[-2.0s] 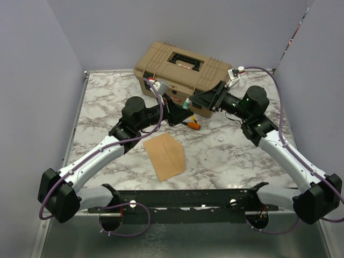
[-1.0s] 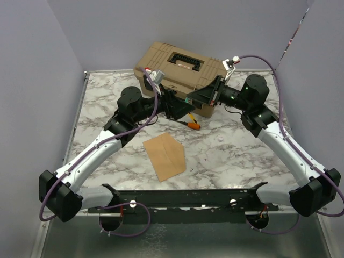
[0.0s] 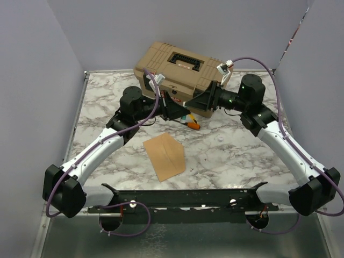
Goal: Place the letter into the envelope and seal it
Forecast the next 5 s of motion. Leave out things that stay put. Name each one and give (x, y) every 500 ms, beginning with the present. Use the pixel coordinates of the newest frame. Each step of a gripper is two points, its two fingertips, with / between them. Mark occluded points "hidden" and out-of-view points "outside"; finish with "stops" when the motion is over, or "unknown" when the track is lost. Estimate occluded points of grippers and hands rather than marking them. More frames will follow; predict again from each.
green and white glue stick: (184, 110) (179, 96) (178, 88) (180, 80) (181, 75) (180, 70) (180, 65) (180, 68) (181, 71) stops
robot's left gripper: (189, 110)/(189, 111) (181, 91)/(182, 91) (181, 85)/(182, 84) (182, 77)/(182, 76) (183, 70)/(183, 70) (180, 61)/(180, 60) (182, 61)/(182, 60) (183, 65)/(183, 64) (183, 69)/(183, 68) stops
robot's right gripper: (186, 103)/(190, 102) (182, 103)/(188, 100) (179, 97)/(181, 97) (182, 88)/(182, 88) (194, 71)/(186, 81) (192, 78)/(200, 70) (186, 78)/(197, 65) (182, 75)/(187, 69) (181, 78)/(189, 69) (182, 79)/(188, 73) (184, 77)/(186, 75)

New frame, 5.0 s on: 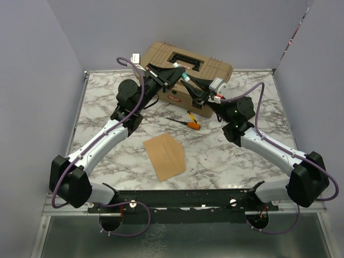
green and white glue stick: (182, 72) (182, 70) (180, 69) (178, 70) (177, 71) (176, 71) (176, 72) (176, 73) (173, 74) (171, 73) (170, 72)
robot's left gripper: (184, 69)/(184, 68) (183, 66)/(183, 66) (181, 67)/(181, 67) (182, 70)/(182, 71) (177, 67)/(177, 68) (178, 69)/(178, 69) (179, 70)/(178, 70) (178, 70)/(178, 70) (174, 71)/(174, 71) stops
robot's right gripper: (183, 78)/(186, 74) (185, 76)/(186, 75) (184, 75)/(184, 75) (186, 79)/(185, 80) (202, 78)/(201, 78) (185, 91)/(194, 74) (180, 85)/(186, 74) (181, 80)/(183, 77) (181, 79)/(182, 76) (179, 79)/(179, 77) (180, 79)/(179, 76)

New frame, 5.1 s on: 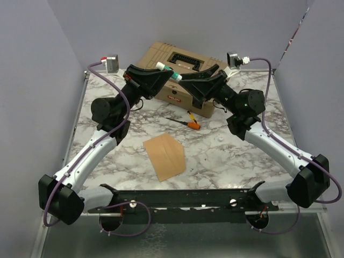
green and white glue stick: (169, 72) (168, 67) (170, 67) (170, 66) (170, 66) (170, 67) (178, 65) (182, 81) (175, 88) (178, 88) (181, 87)
robot's left gripper: (171, 68)/(171, 69) (170, 65)/(170, 64) (172, 65)/(172, 64) (174, 65)/(173, 64) (173, 64)/(172, 63) (173, 65)/(173, 64) (165, 73)/(163, 65) (170, 81)/(167, 73) (172, 85)/(170, 80) (172, 85)/(171, 84) (176, 85)/(175, 84)
robot's right gripper: (180, 81)/(180, 75) (175, 83)/(183, 63) (171, 76)/(176, 64) (169, 72)/(175, 59) (170, 70)/(175, 62) (171, 70)/(174, 65) (180, 67)/(182, 64) (183, 83)/(185, 79) (177, 89)/(178, 86) (177, 87)/(178, 84) (174, 93)/(176, 79)

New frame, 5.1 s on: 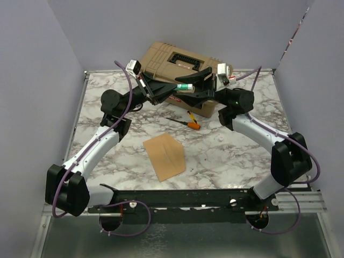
green and white glue stick: (182, 87) (183, 86) (183, 86) (187, 85) (193, 83) (199, 82) hidden hidden hidden hidden hidden
robot's left gripper: (177, 85)/(176, 84) (178, 84)/(177, 83) (179, 85)/(178, 84) (180, 87)/(177, 81) (179, 89)/(176, 82) (176, 99)/(179, 103) (173, 114)/(177, 118) (164, 145)/(170, 142) (159, 150)/(161, 149) (154, 154)/(154, 154) (152, 156)/(152, 156)
robot's right gripper: (174, 93)/(175, 79) (177, 89)/(177, 82) (176, 89)/(177, 82) (177, 87)/(178, 82) (188, 74)/(190, 71) (194, 77)/(196, 75) (191, 109)/(193, 108) (173, 141)/(175, 140) (164, 149)/(166, 148) stops

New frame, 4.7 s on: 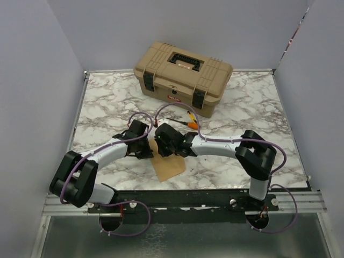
brown paper envelope: (166, 156) (165, 157) (165, 157) (165, 157) (165, 157) (165, 157) (165, 157) (164, 157) (163, 150) stops
robot's right gripper: (160, 151)/(163, 150) (164, 152)/(167, 151) (162, 155)/(164, 153) (164, 160)/(167, 159) (160, 153)/(162, 152) (167, 158)/(170, 156) (162, 154)/(165, 153) (164, 163)/(166, 162) (163, 151)/(166, 150) (156, 149)/(159, 148) (164, 153)/(166, 151)

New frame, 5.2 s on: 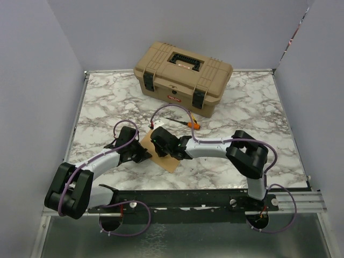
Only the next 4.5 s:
robot's left gripper: (151, 155)/(151, 155) (151, 155)/(151, 155) (151, 155)/(151, 155) (150, 152)/(150, 152) (155, 144)/(157, 142) (150, 149)/(157, 145) (147, 149)/(156, 144) (151, 147)/(152, 147) (148, 155)/(148, 155) (149, 154)/(149, 154)
robot's right gripper: (158, 149)/(161, 148) (165, 151)/(168, 150) (161, 146)/(163, 145) (184, 136)/(187, 136) (202, 140)/(204, 142) (191, 135)/(191, 137) (192, 130)/(195, 140) (195, 140)/(196, 142) (180, 149)/(181, 150) (169, 146)/(170, 146)

